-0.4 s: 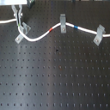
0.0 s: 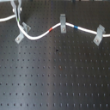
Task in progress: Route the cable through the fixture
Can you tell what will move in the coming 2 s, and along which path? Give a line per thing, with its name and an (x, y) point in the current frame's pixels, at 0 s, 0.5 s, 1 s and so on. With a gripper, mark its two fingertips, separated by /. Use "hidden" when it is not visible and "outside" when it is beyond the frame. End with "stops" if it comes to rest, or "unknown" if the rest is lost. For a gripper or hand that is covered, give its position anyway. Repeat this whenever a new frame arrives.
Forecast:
robot gripper: (17, 21)/(19, 21) (18, 14)/(20, 14) (18, 16)/(20, 15) (17, 18)/(19, 17) (16, 19)/(19, 18)

